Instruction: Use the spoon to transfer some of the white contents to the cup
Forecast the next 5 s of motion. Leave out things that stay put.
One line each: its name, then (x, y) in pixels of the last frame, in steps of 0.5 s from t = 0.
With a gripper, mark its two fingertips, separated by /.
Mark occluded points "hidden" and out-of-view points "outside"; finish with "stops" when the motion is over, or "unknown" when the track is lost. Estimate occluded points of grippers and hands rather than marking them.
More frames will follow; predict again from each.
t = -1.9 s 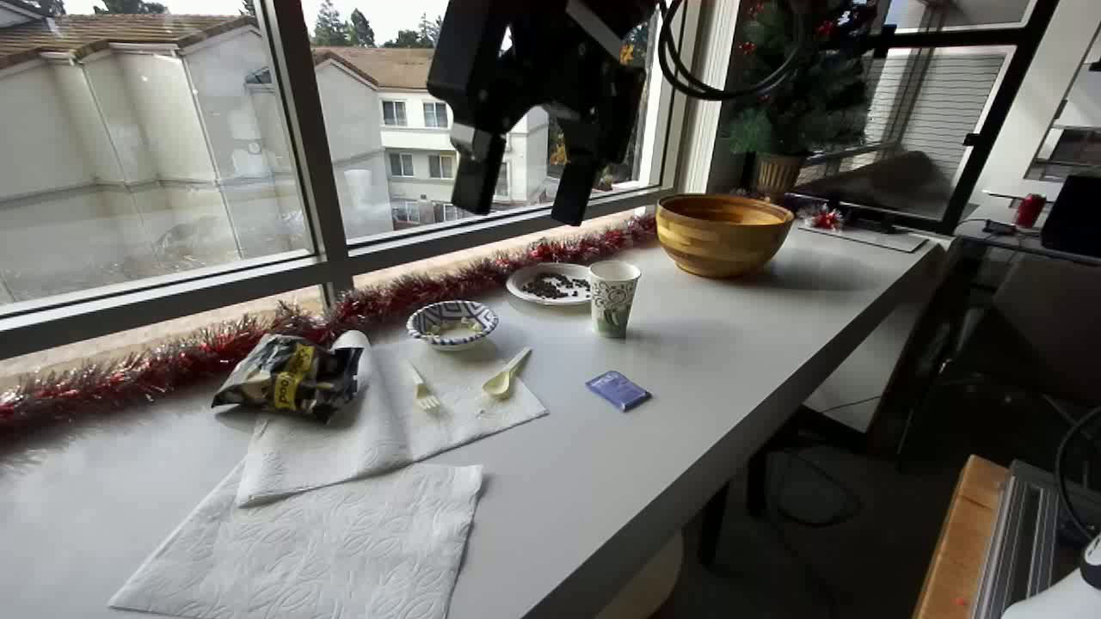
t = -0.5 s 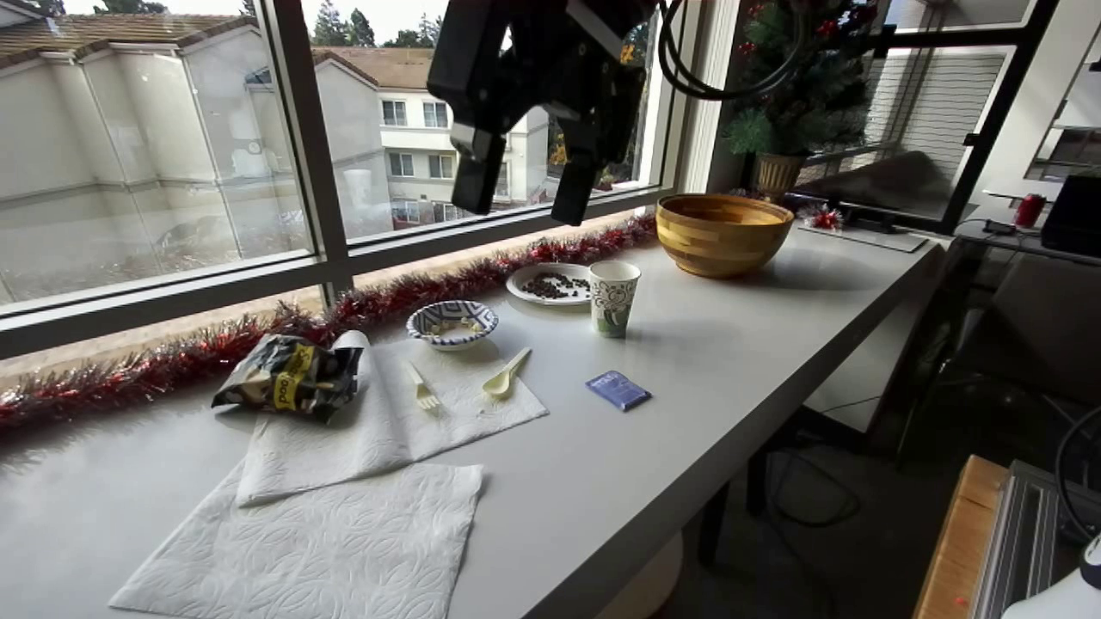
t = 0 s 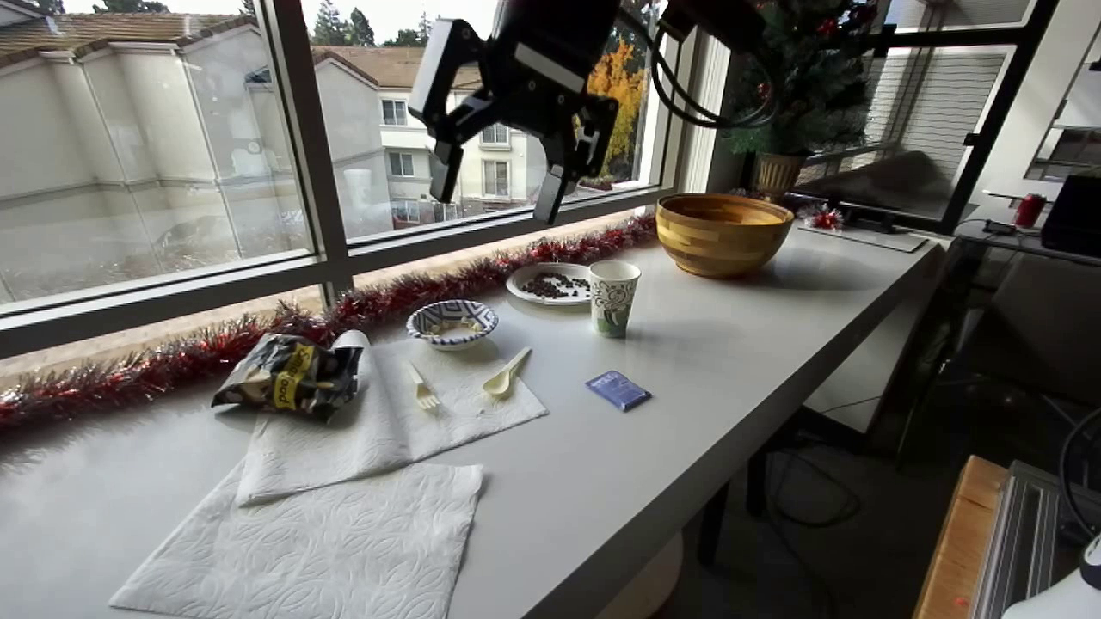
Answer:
pale yellow plastic spoon: (504, 377) (504, 377) (504, 377) (504, 377) (504, 377) (504, 377) (504, 377) (504, 377) (500, 370) (489, 352) (479, 335)
gripper: (539, 222)/(445, 202) (547, 271)/(470, 254) (546, 312)/(477, 294) (533, 335)/(473, 313) (541, 347)/(486, 326) (541, 349)/(485, 329) (543, 351)/(488, 334) (530, 370)/(490, 358) (517, 370)/(495, 363) (512, 369)/(504, 367) (501, 343)/(494, 341)

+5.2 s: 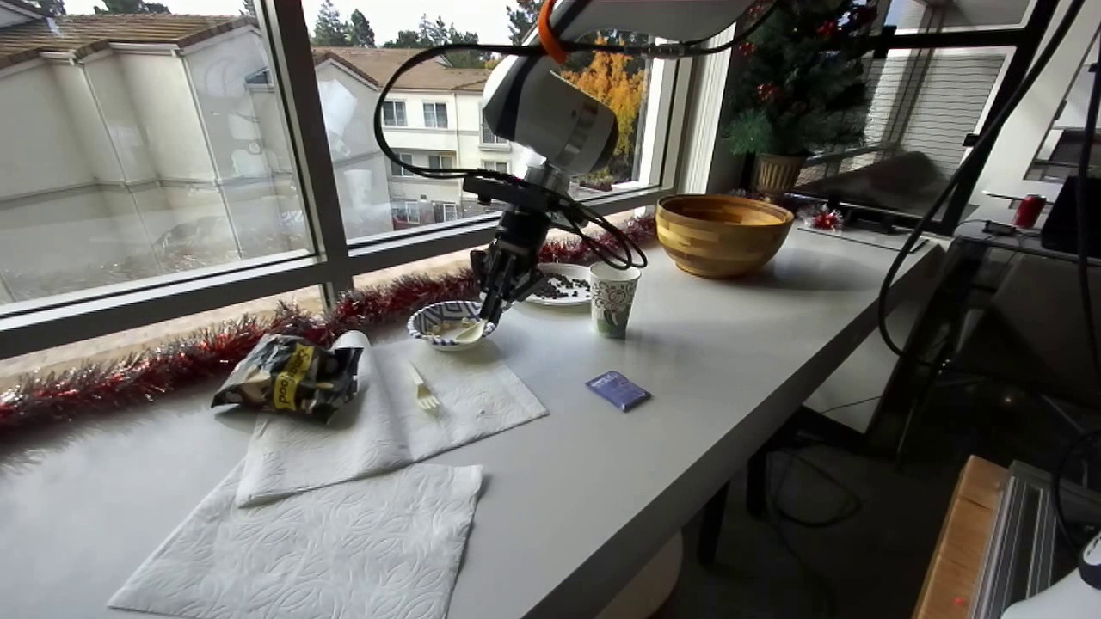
pale yellow plastic spoon: (475, 328) (459, 297) (458, 313) (459, 322) (456, 322) (452, 323) (453, 325) (457, 328) (456, 324) (449, 323) (452, 311)
gripper: (492, 321)/(485, 318) (475, 288)/(470, 284) (473, 303)/(468, 299) (476, 312)/(471, 308) (472, 313)/(466, 309) (467, 315)/(461, 312) (465, 319)/(460, 315) (471, 324)/(466, 320) (471, 322)/(466, 318) (463, 318)/(458, 314) (466, 306)/(461, 303)

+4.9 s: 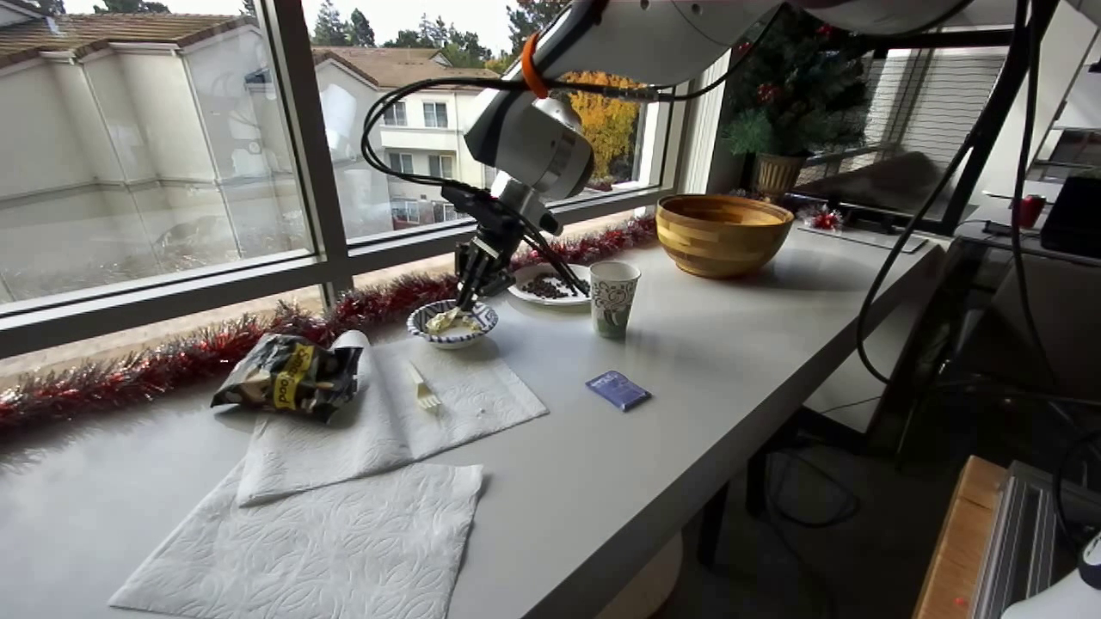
pale yellow plastic spoon: (449, 316) (468, 279) (533, 251) (584, 245) (602, 248) (614, 252) (620, 263) (629, 265) (630, 254) (584, 235) (524, 240)
gripper: (465, 310)/(460, 306) (483, 276)/(478, 273) (547, 246)/(542, 243) (600, 241)/(594, 238) (630, 236)/(624, 234) (635, 241)/(630, 238) (635, 253)/(630, 251) (644, 250)/(639, 248) (645, 236)/(639, 234) (610, 219)/(604, 217) (533, 227)/(526, 223)

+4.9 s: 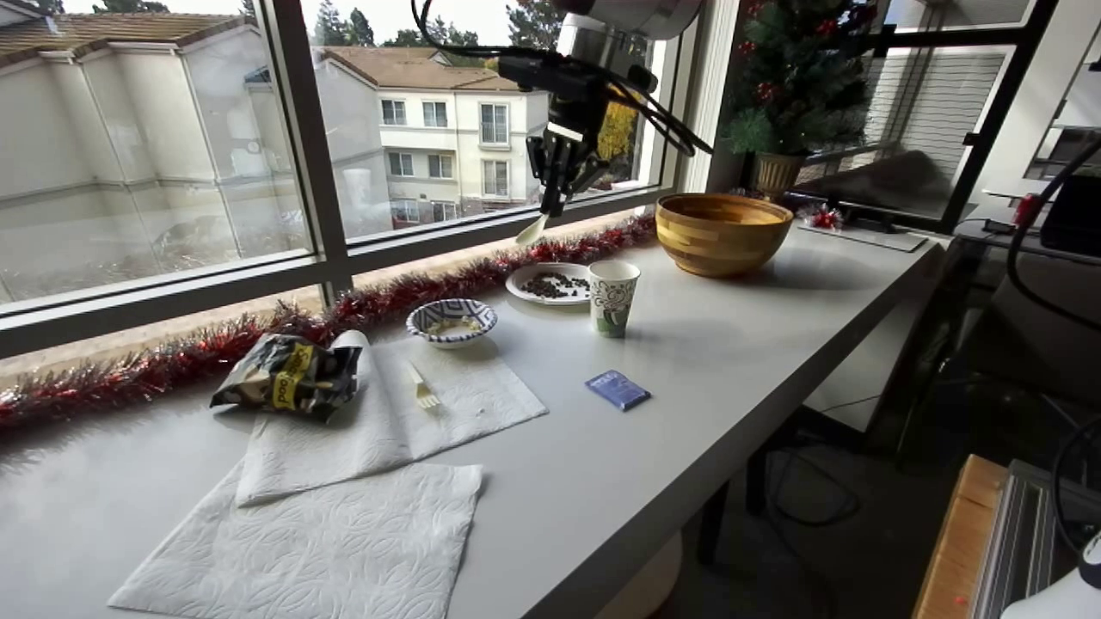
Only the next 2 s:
pale yellow plastic spoon: (535, 229) (495, 273) (491, 322) (488, 358) (489, 369)
gripper: (553, 217)/(546, 214) (507, 269)/(500, 265) (511, 319)/(505, 315) (503, 357)/(498, 354) (504, 365)/(490, 357)

